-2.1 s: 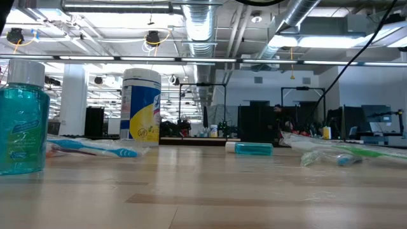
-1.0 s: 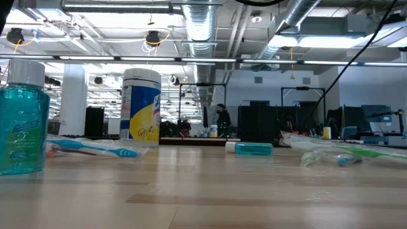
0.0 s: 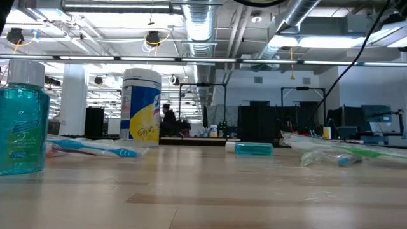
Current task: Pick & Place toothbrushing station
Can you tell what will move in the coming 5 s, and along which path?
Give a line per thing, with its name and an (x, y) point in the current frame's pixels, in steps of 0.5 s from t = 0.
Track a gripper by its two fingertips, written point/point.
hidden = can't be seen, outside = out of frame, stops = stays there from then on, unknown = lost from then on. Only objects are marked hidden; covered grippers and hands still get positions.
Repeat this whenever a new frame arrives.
wrapped teal and grey toothbrush: (337, 144) (337, 144) (337, 144) (337, 144) (337, 144) (337, 144) (336, 143) (332, 138) (328, 132) (328, 97) (338, 57)
robot's right gripper: outside outside (346, 30)/(343, 42) (333, 64)/(333, 73) (324, 97)/(325, 103) (309, 122)/(310, 126) (314, 149)/(314, 150) (313, 150)/(313, 150) (298, 128)/(298, 128) (296, 74)/(296, 74) (316, 29)/(316, 29)

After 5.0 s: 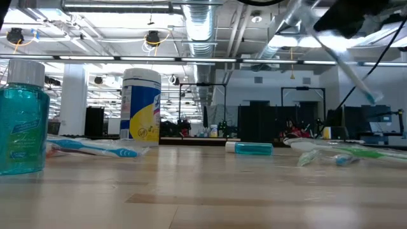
wrapped teal and grey toothbrush: (338, 57) (368, 36) hidden hidden hidden hidden hidden hidden hidden hidden hidden
robot's right gripper: (316, 29)/(316, 29) outside outside outside outside outside outside stops

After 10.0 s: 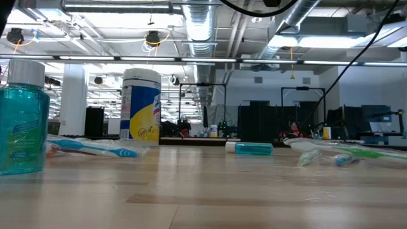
wrapped blue and white toothbrush: (346, 159) (346, 159) (346, 159) (346, 159) (346, 159) (346, 159) (346, 159) (346, 159) (348, 159) (351, 158) (355, 155)
wrapped green and white toothbrush: (356, 152) (356, 152) (356, 152) (356, 152) (356, 152) (356, 152) (356, 152) (356, 152) (357, 152) (359, 152) (385, 153)
robot's right gripper: outside outside outside outside/(366, 3) (351, 39)/(349, 52) (360, 88)/(366, 96) (363, 113)/(375, 118) (359, 134)/(381, 138) (343, 153)/(366, 156) (342, 158)/(363, 160) (342, 157)/(346, 157)

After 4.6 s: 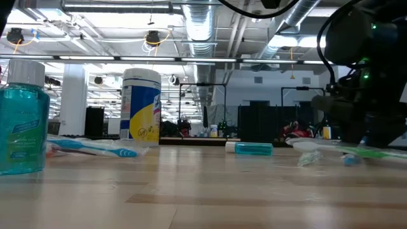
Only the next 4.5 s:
wrapped blue and white toothbrush: (351, 158) (356, 154) (351, 149) (339, 135) (322, 110) (305, 74) (320, 42) hidden hidden hidden
wrapped green and white toothbrush: (359, 152) (391, 153) (382, 150) (373, 144) (368, 132) (365, 149) (364, 155) stops
robot's right gripper: (343, 158)/(361, 160) (340, 155)/(341, 156) (327, 151)/(327, 151) (311, 123)/(311, 123) (300, 94)/(300, 94) (292, 60)/(292, 60) (307, 26)/(307, 26) outside outside outside

